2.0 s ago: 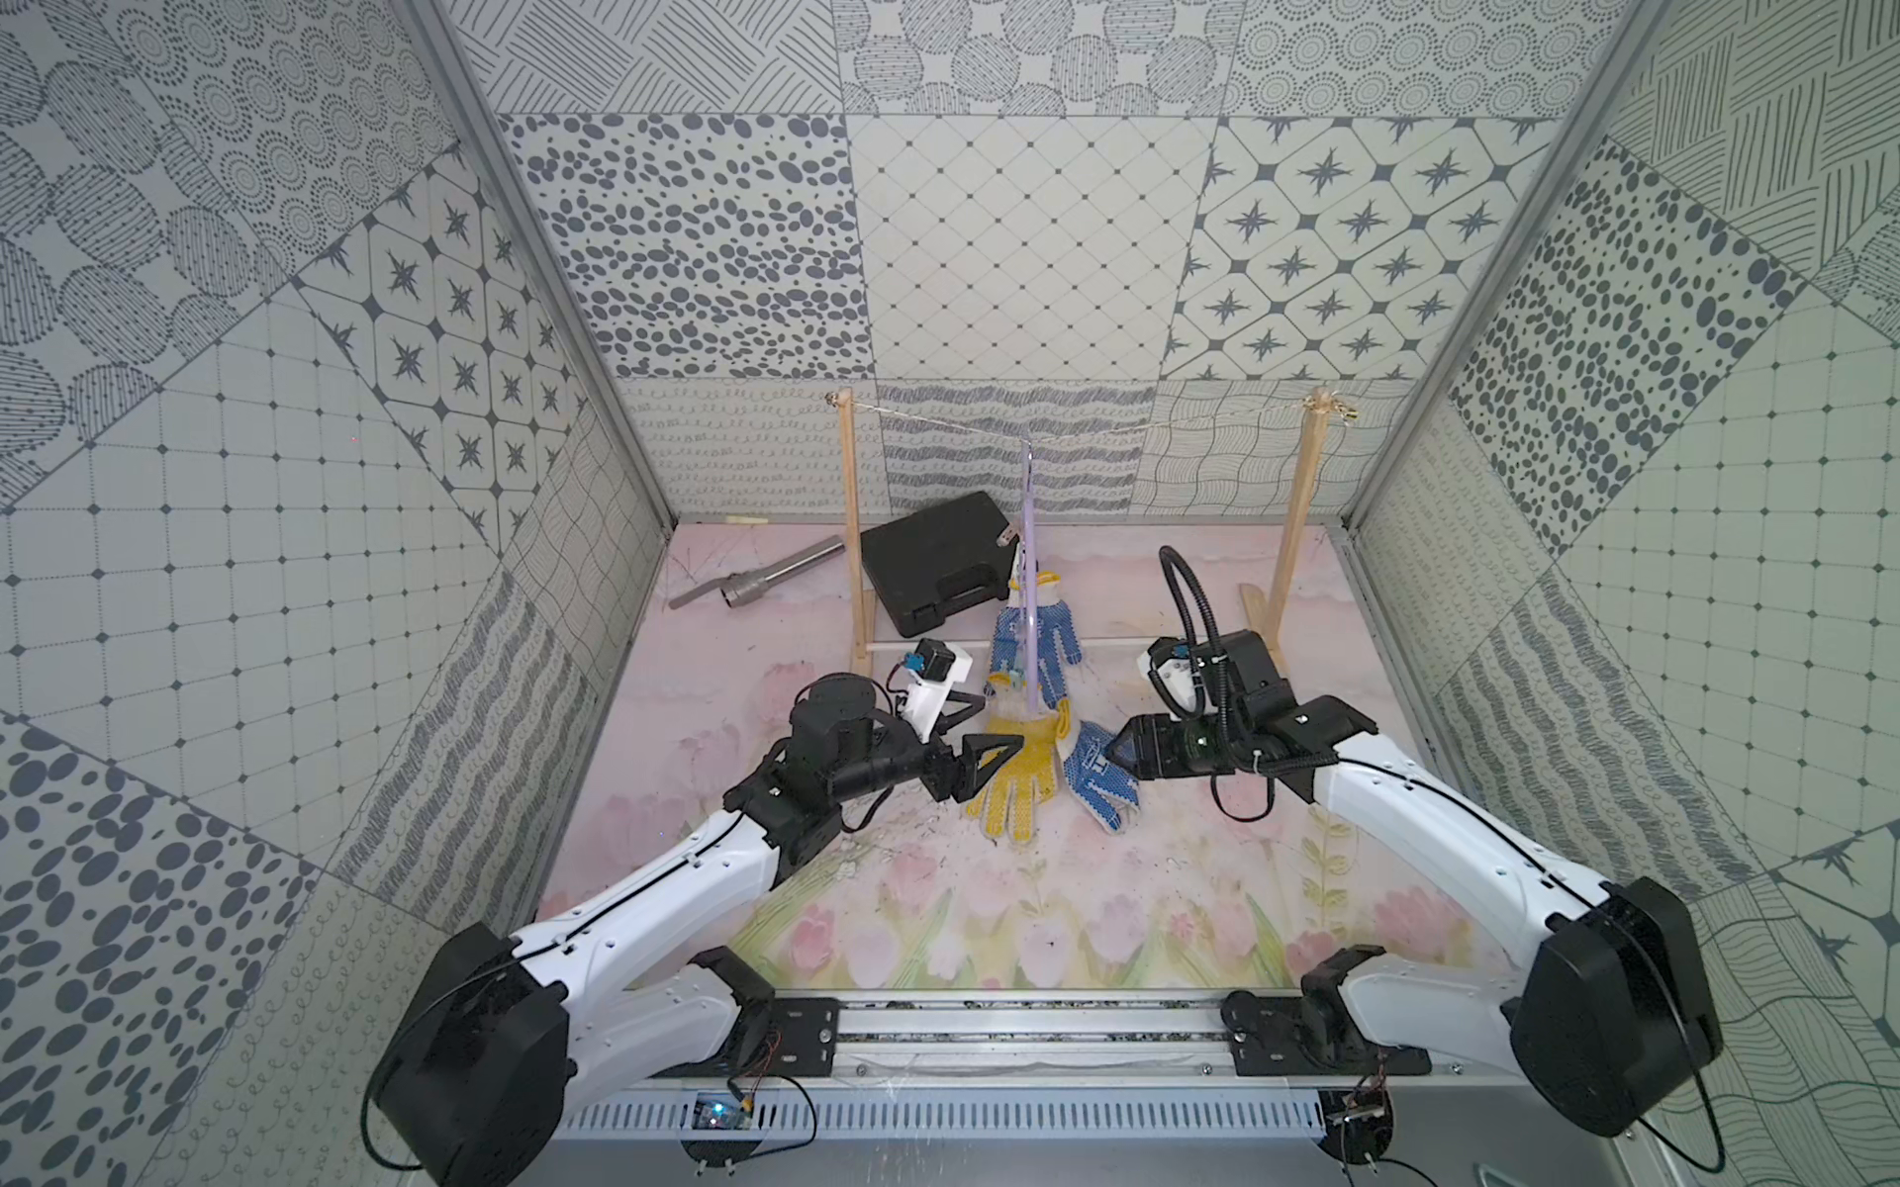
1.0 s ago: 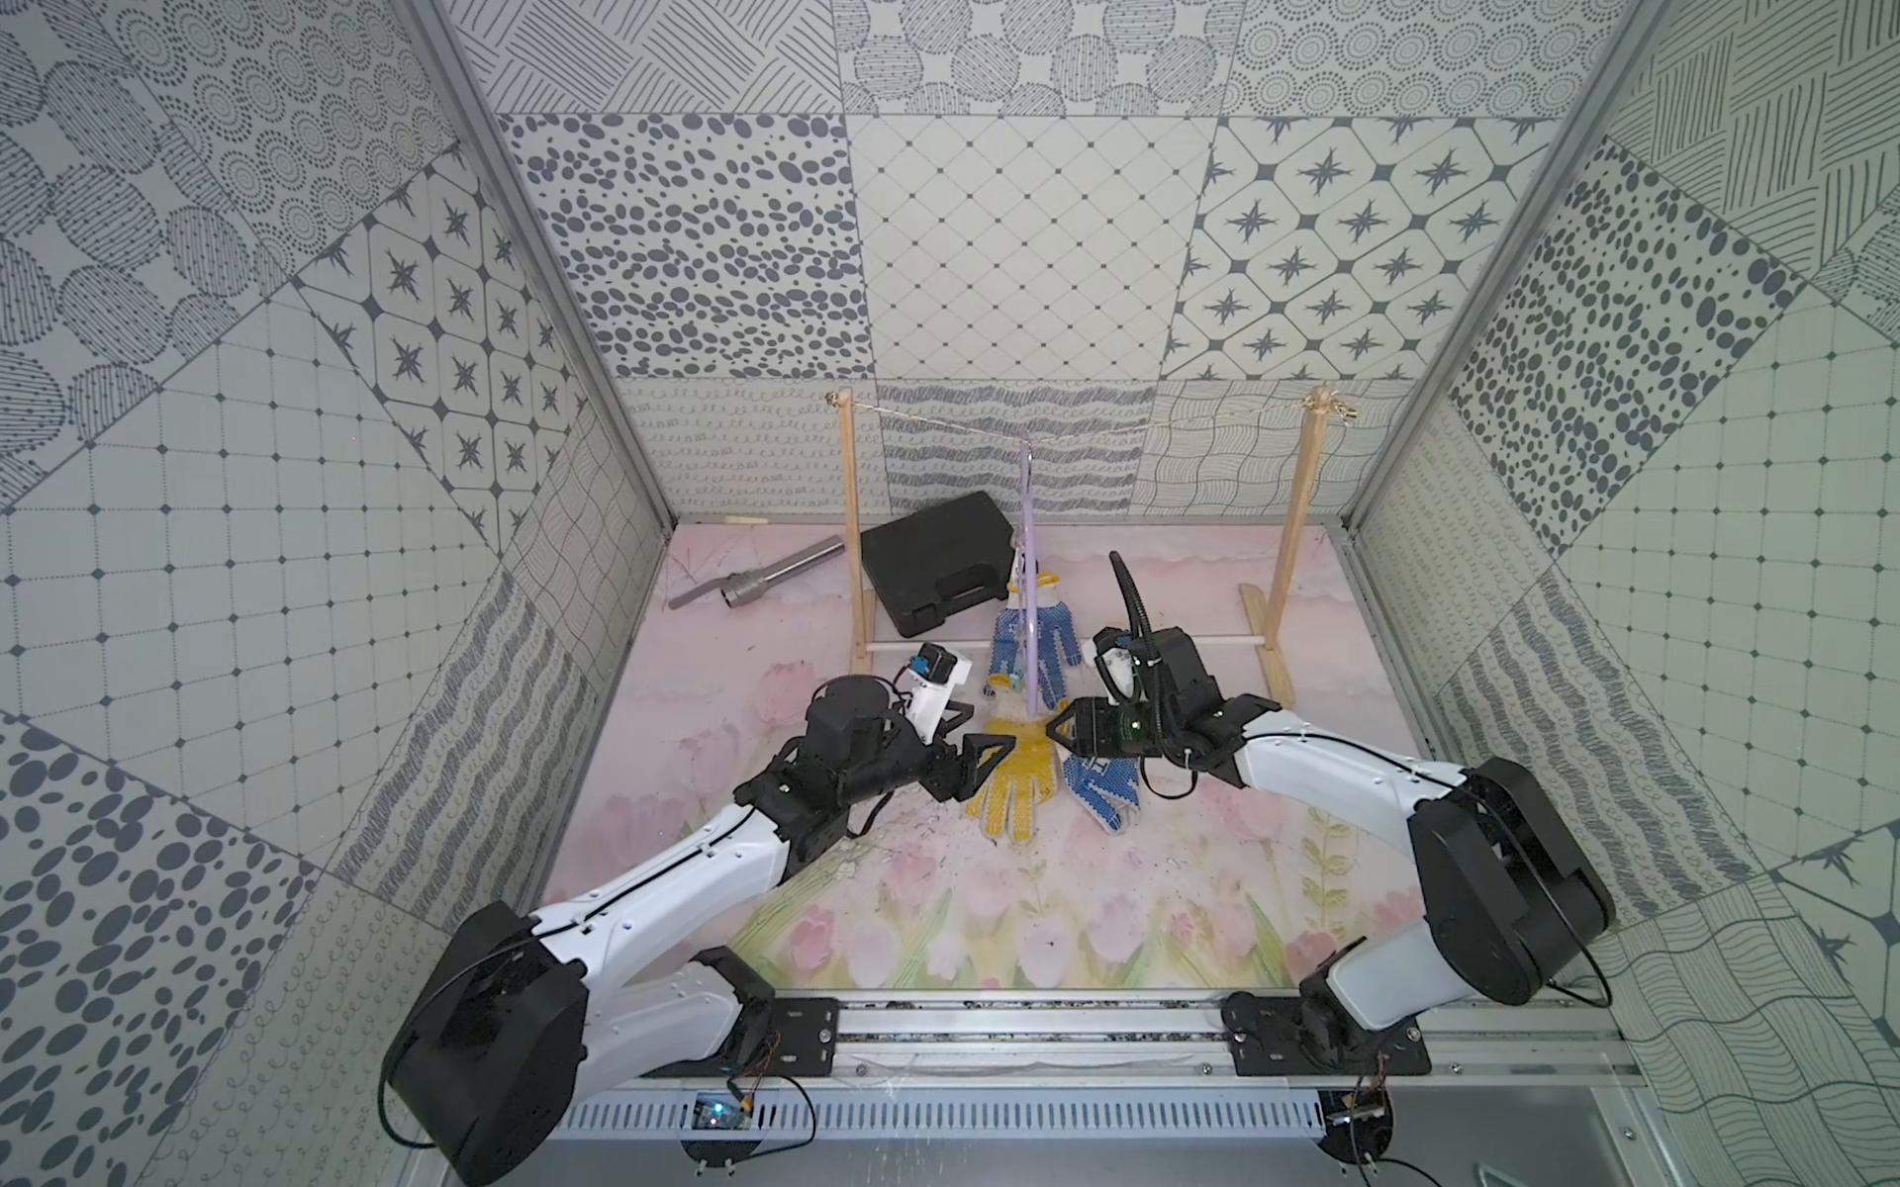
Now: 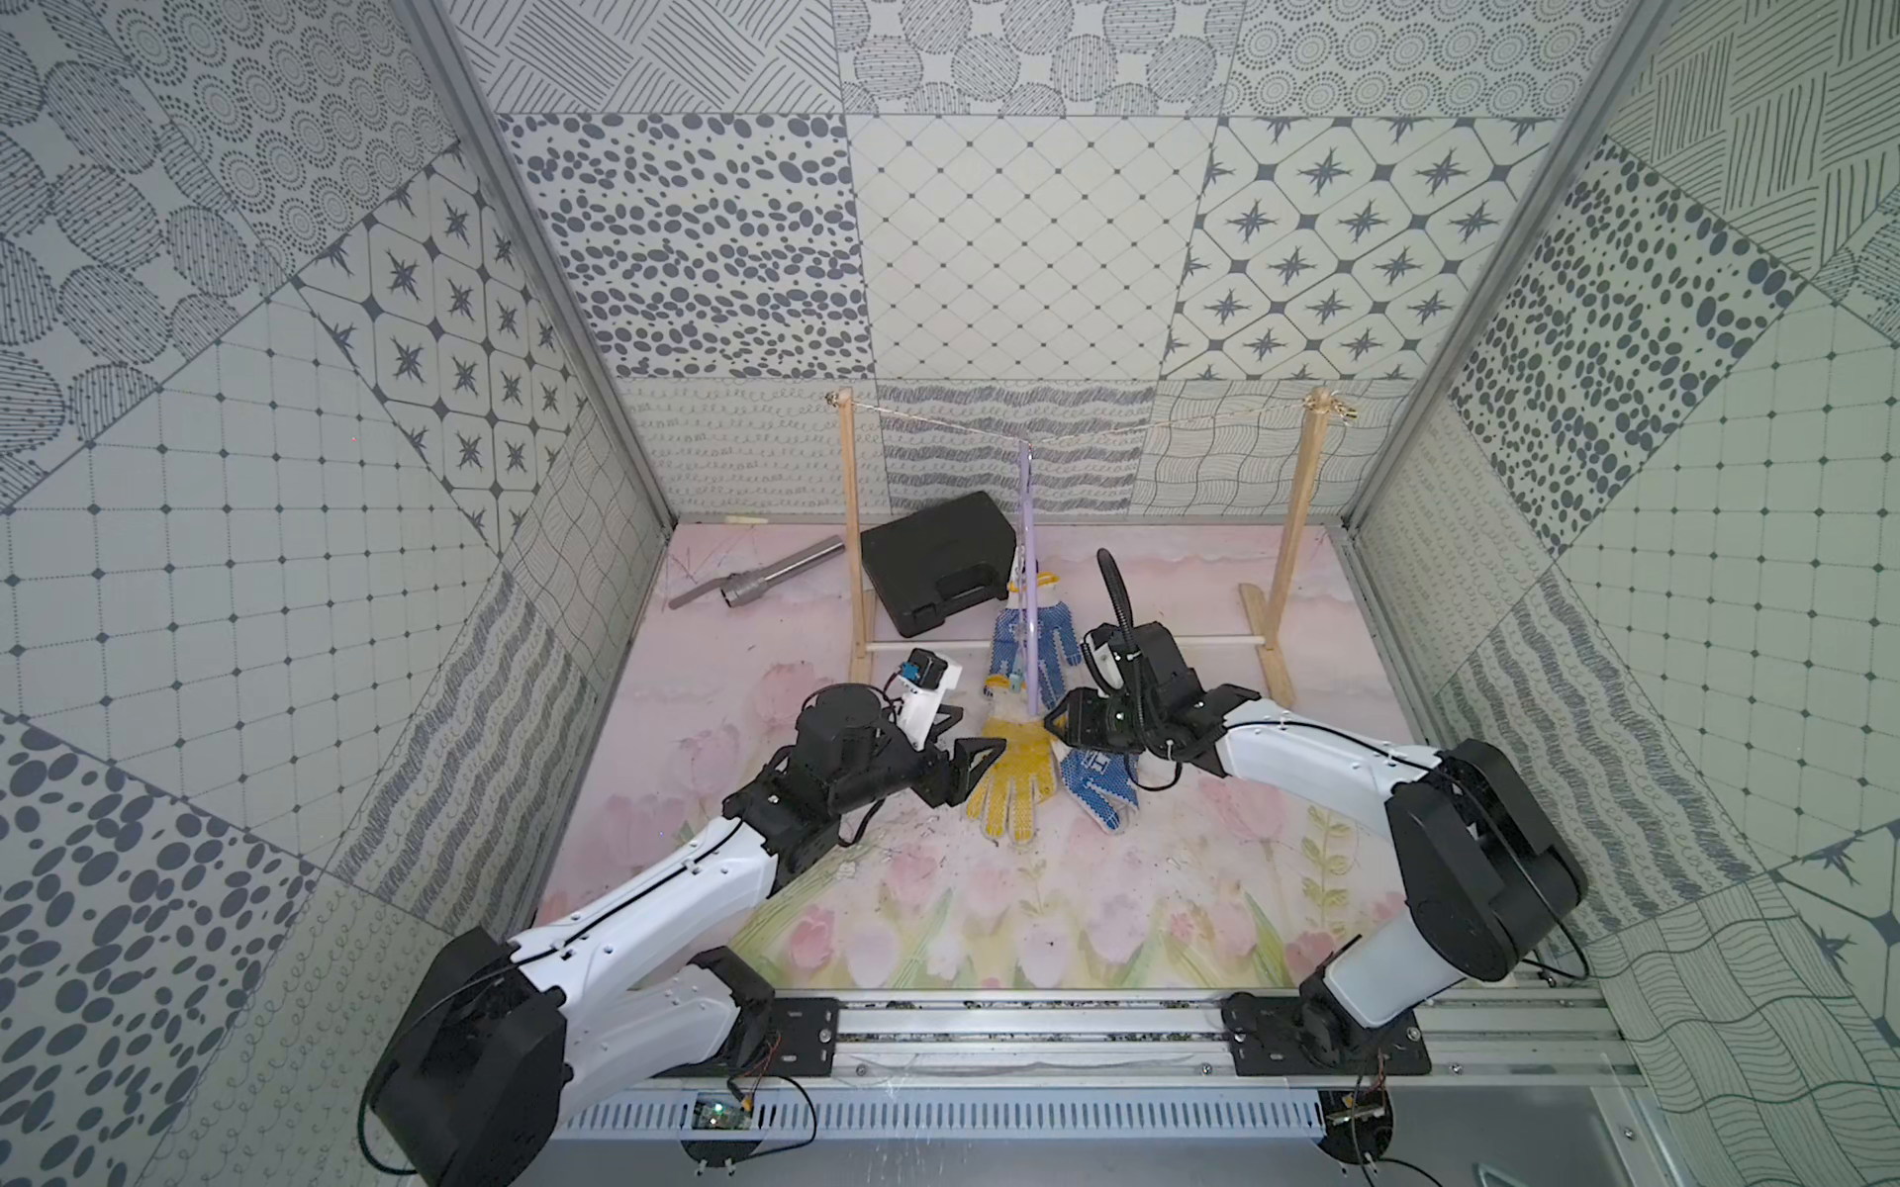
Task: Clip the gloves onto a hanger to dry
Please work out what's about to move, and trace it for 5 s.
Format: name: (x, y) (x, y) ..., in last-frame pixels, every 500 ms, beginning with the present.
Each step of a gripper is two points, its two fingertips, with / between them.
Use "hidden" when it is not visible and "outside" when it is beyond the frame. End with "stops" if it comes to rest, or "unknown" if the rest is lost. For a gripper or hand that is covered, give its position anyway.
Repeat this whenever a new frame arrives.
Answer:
blue glove with yellow cuff: (1096, 769) (1095, 766) (1126, 721) (1137, 638) (1129, 644) (1128, 635) (1128, 635) (1131, 638) (1131, 646) stops
yellow glove: (1018, 766) (1021, 766) (1019, 766) (1018, 766) (1018, 763) (1018, 760) (1016, 760) (1003, 753) (983, 745) (987, 744) (997, 735)
robot's left gripper: (965, 713)/(1003, 742) (956, 706)/(996, 733) (925, 652)/(971, 668) (940, 586)/(987, 606) (967, 536)/(1005, 565) (992, 529)/(1021, 570) (1024, 517)/(1045, 562) (1054, 533)/(1065, 581) (1056, 567)/(1058, 613) (1063, 570)/(1060, 615) (1070, 550)/(1063, 587)
robot's right gripper: (1045, 723)/(1067, 727) (1061, 735)/(1063, 735) (1126, 691)/(1129, 691) (1140, 618)/(1143, 618) (1120, 619)/(1122, 619) (1122, 605)/(1125, 605) (1128, 603)/(1130, 603) (1131, 607)/(1134, 608) (1127, 622)/(1130, 622) (1125, 638)/(1127, 638) (1111, 635)/(1113, 635)

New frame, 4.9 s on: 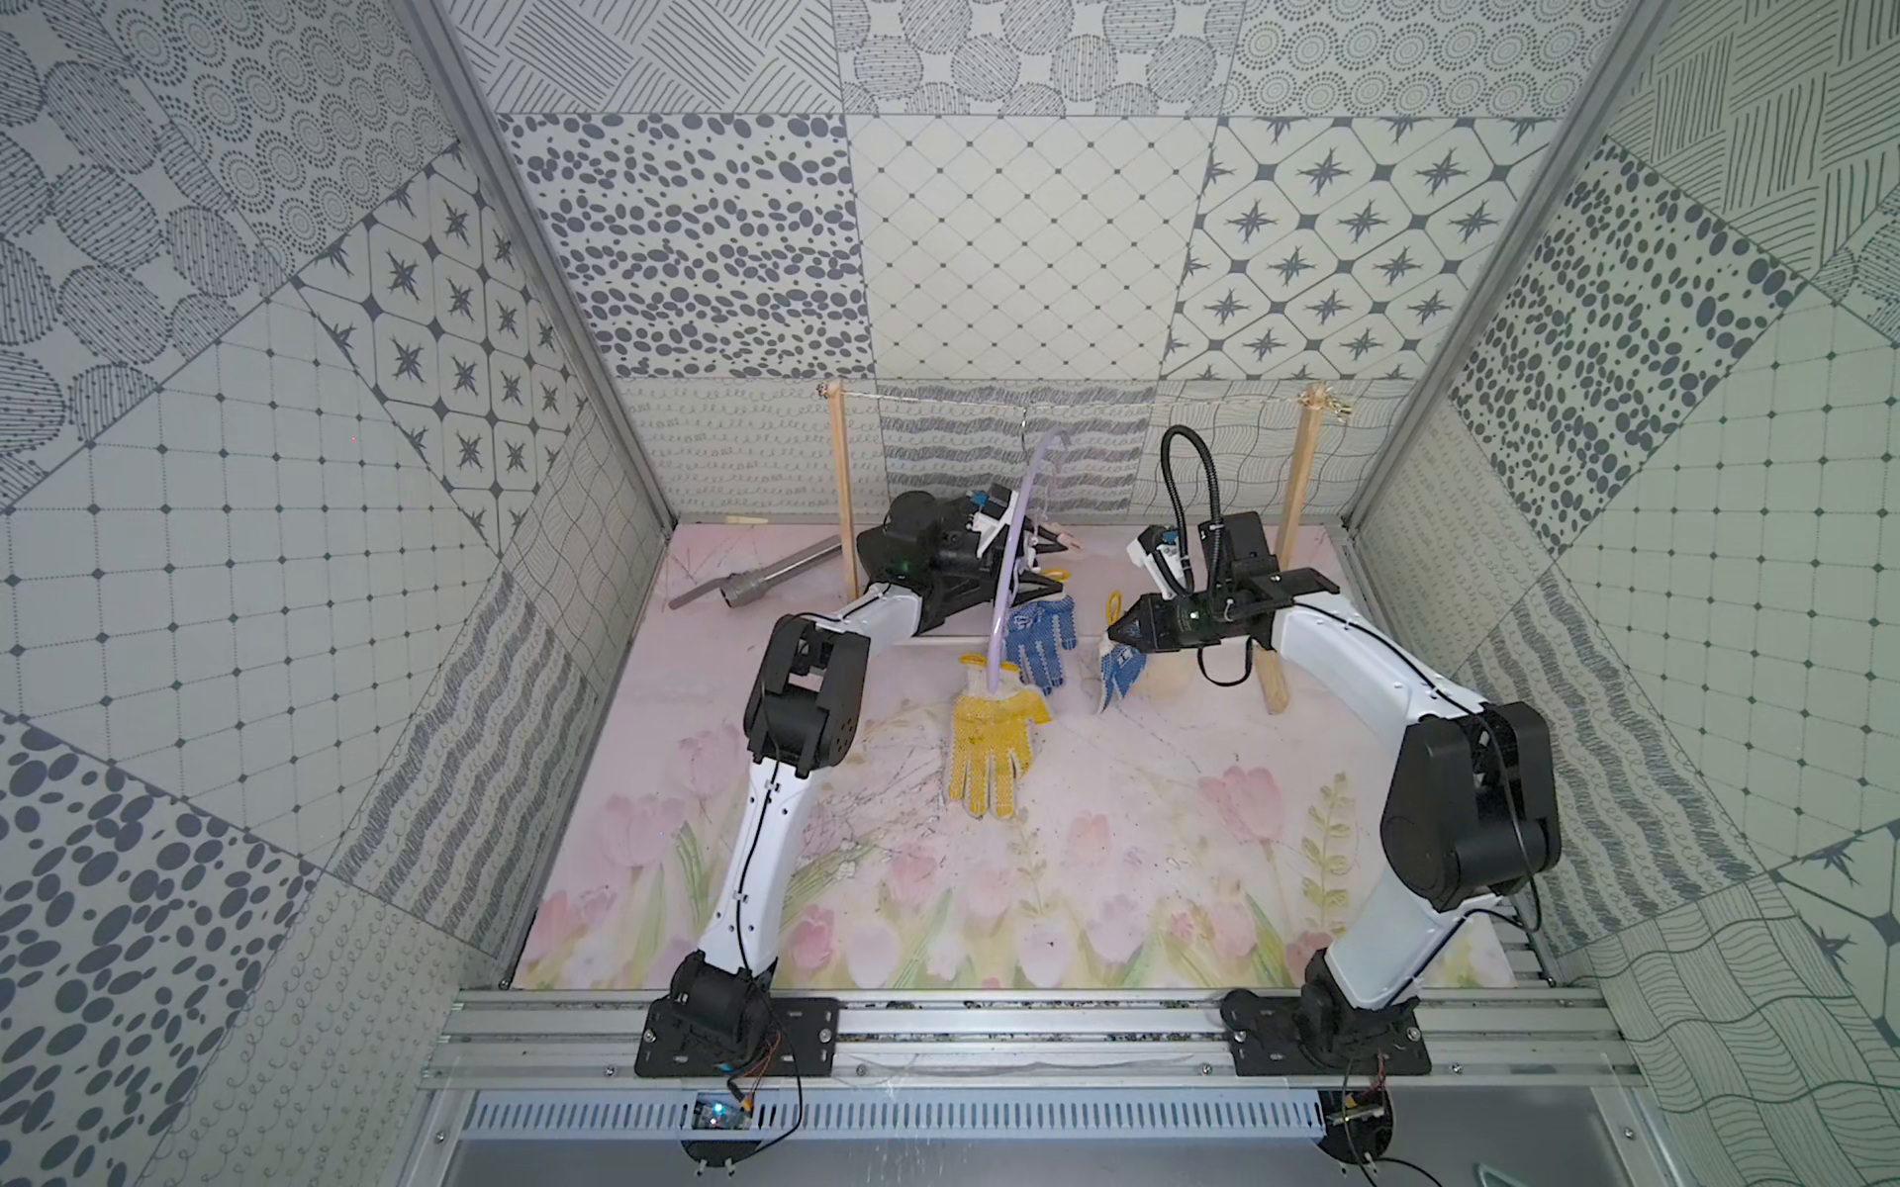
robot's left gripper: (1070, 549)/(1064, 587) (1066, 544)/(1064, 585) (1057, 550)/(1065, 595) (1024, 555)/(1036, 605) (1003, 559)/(1014, 595) (988, 544)/(1002, 575) (1007, 541)/(1022, 572) (1020, 526)/(1036, 567) (1036, 527)/(1045, 570) (1059, 536)/(1060, 578) (1070, 557)/(1069, 597)
robot's right gripper: (1111, 633)/(1114, 633) (1109, 635)/(1111, 635) (1106, 635)/(1108, 636) (1102, 632)/(1105, 633) (1096, 621)/(1098, 622) (1089, 623)/(1092, 623) (1088, 622)/(1090, 623) (1088, 622)/(1090, 622) (1088, 622)/(1090, 622) (1102, 603)/(1104, 603) (1104, 585)/(1106, 585)

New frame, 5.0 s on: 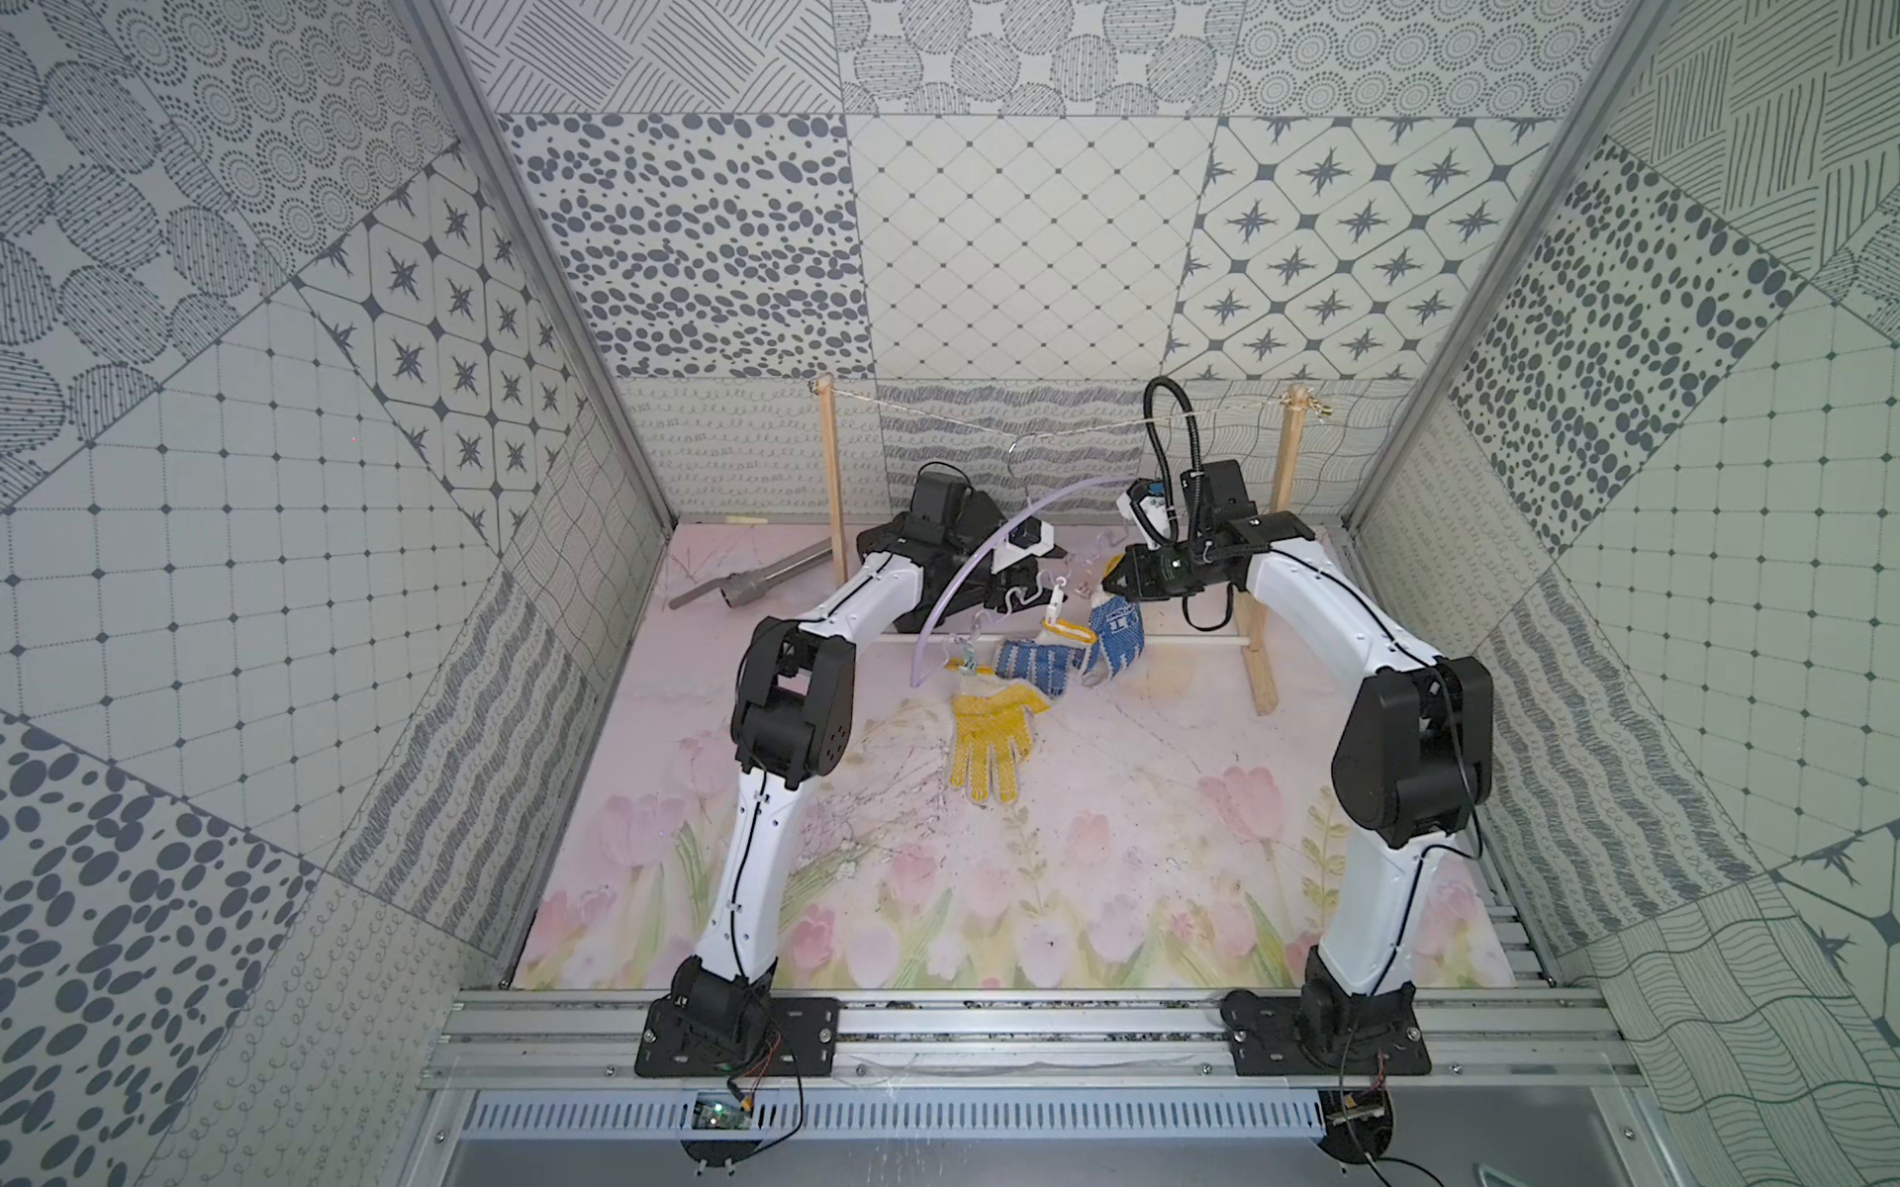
robot's left gripper: (1070, 557)/(1069, 597) (1074, 562)/(1073, 600) (1083, 568)/(1081, 602) (1084, 569)/(1082, 595) (1093, 575)/(1092, 599) (1093, 586)/(1092, 599) (1093, 593)/(1092, 604) (1096, 584)/(1096, 593) stops
robot's right gripper: (1104, 585)/(1106, 585) (1082, 583)/(1085, 583) (1078, 581)/(1080, 581) (1078, 582)/(1081, 582) (1081, 586)/(1083, 586) (1082, 594)/(1085, 594) (1094, 638)/(1096, 637) (1099, 648)/(1100, 648) (1100, 637)/(1101, 636) (1129, 649)/(1131, 648) (1116, 631)/(1118, 630)

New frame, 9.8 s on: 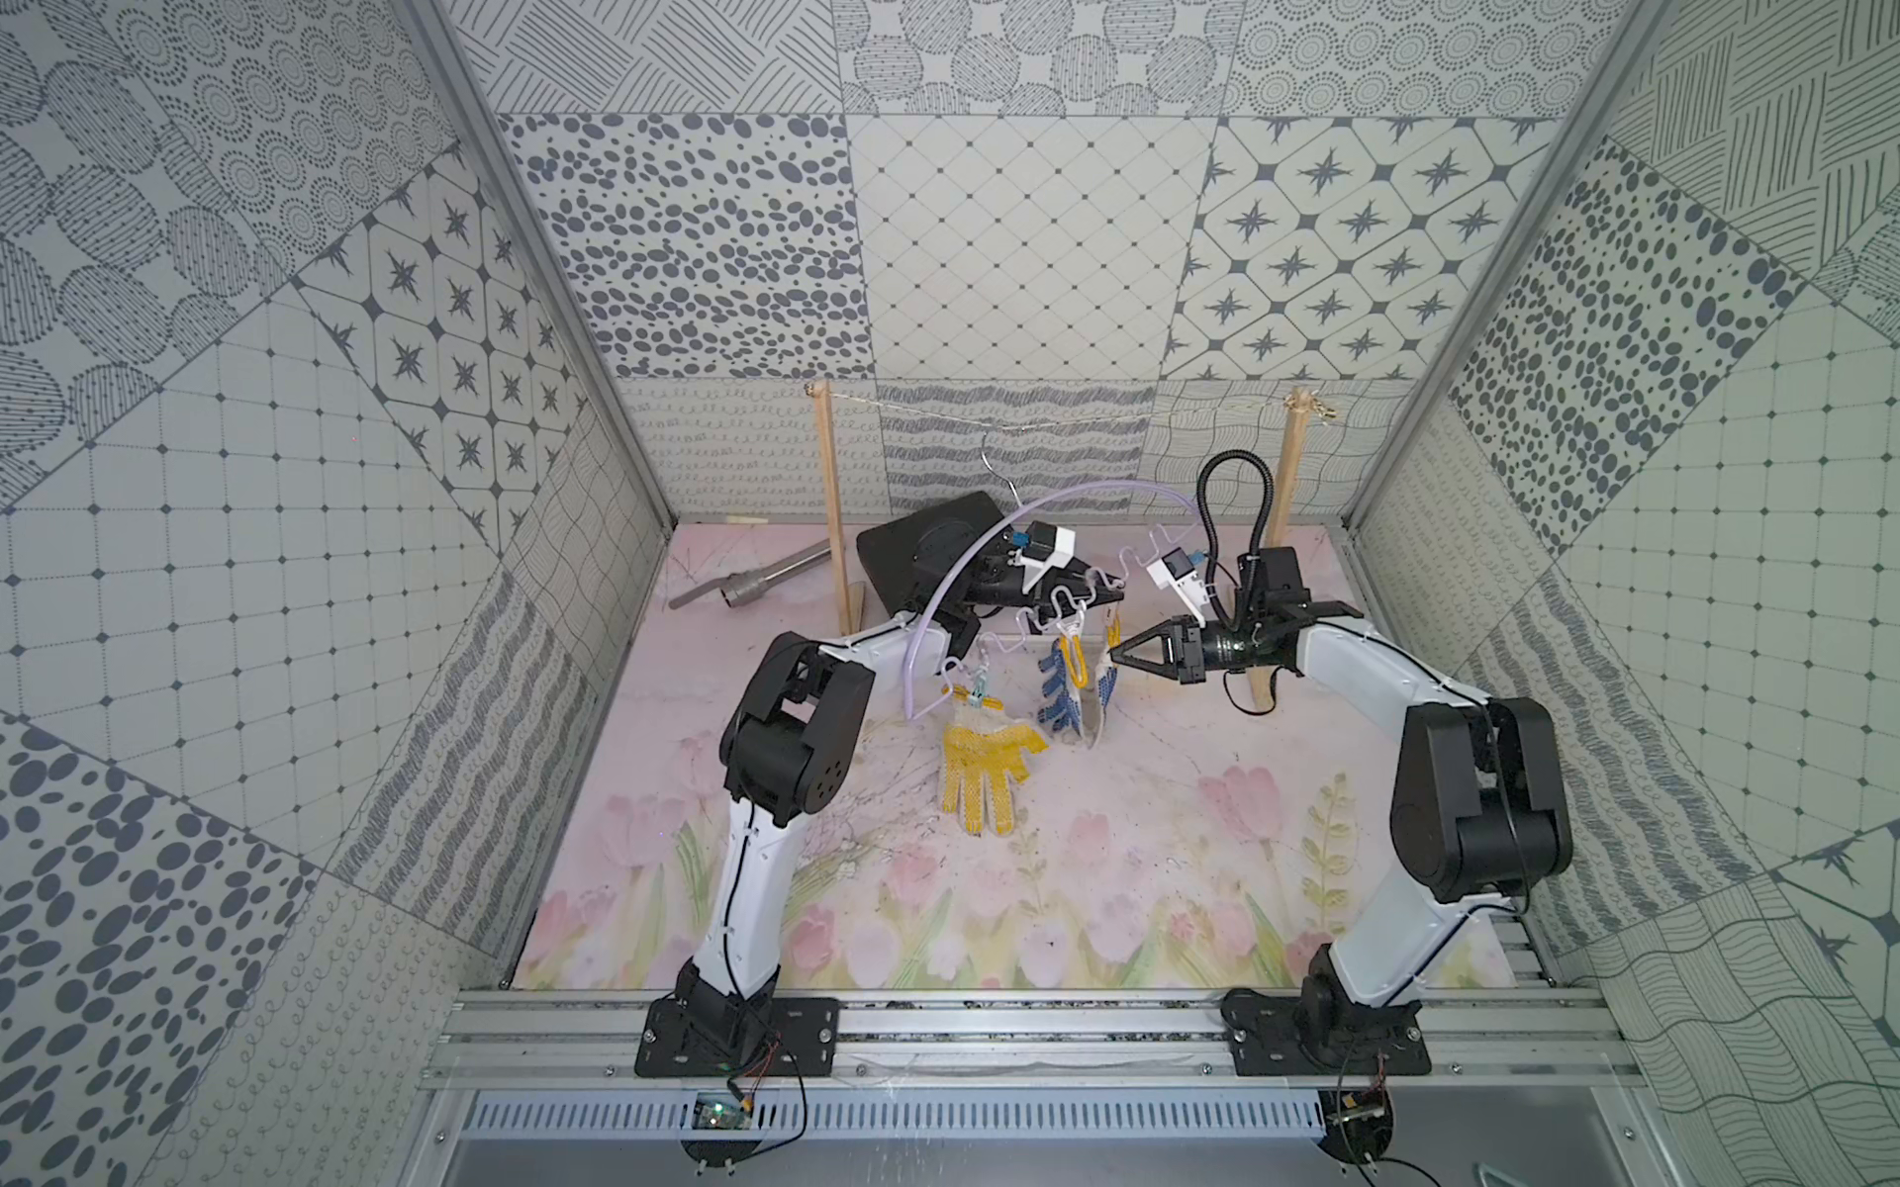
purple clip hanger: (1039, 576) (1039, 576) (1039, 576) (1039, 574) (1039, 570) (1039, 567) (1033, 585) (1020, 589) (1009, 580) (996, 571) (974, 585)
robot's left gripper: (1126, 588)/(1125, 595) (1126, 588)/(1125, 595) (1126, 588)/(1125, 595) (1126, 585)/(1125, 593) (1125, 580)/(1125, 588) (1125, 576)/(1125, 583) (1126, 561)/(1121, 614) (1115, 563)/(1111, 631) (1070, 573)/(1078, 631) (1027, 567)/(1053, 616) (935, 601)/(990, 637)
robot's right gripper: (1112, 657)/(1112, 656) (1109, 659)/(1110, 659) (1113, 658)/(1113, 657) (1116, 653)/(1116, 653) (1117, 642)/(1118, 642) (1115, 635)/(1115, 634) (1112, 625)/(1113, 625) (1113, 651)/(1137, 642) (1126, 663)/(1164, 658) (1167, 646)/(1224, 648) (1202, 647)/(1271, 656)

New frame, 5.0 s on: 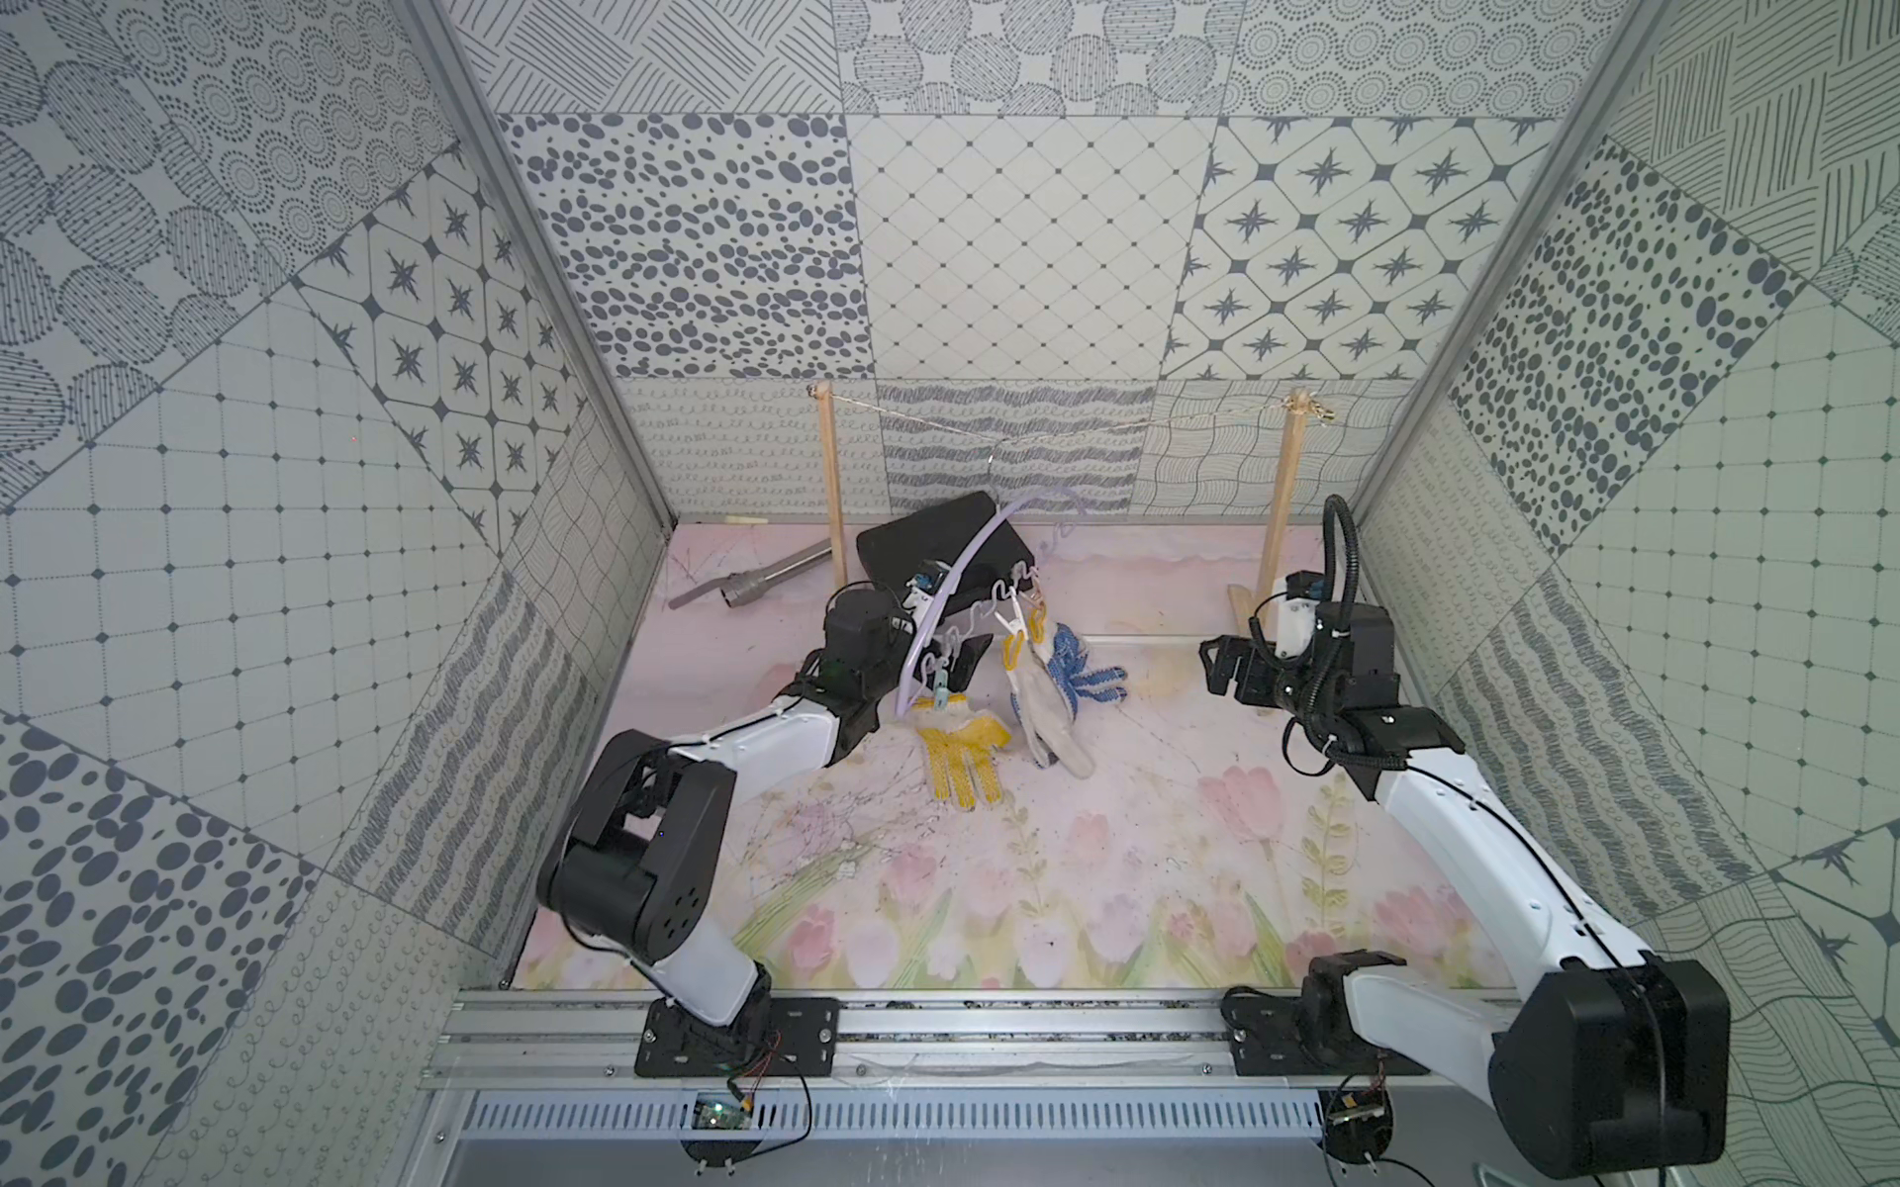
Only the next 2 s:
blue and white glove with yellow cuff: (1039, 703) (1027, 681) (1021, 672) stops
robot's left gripper: (936, 601)/(990, 637) (781, 666)/(856, 674) (727, 714)/(800, 705) (735, 709)/(804, 698) (738, 701)/(807, 690)
robot's right gripper: (1202, 647)/(1271, 656) (1251, 660)/(1320, 679) (1246, 672)/(1316, 682) (1202, 683)/(1271, 685) (1212, 677)/(1283, 680)

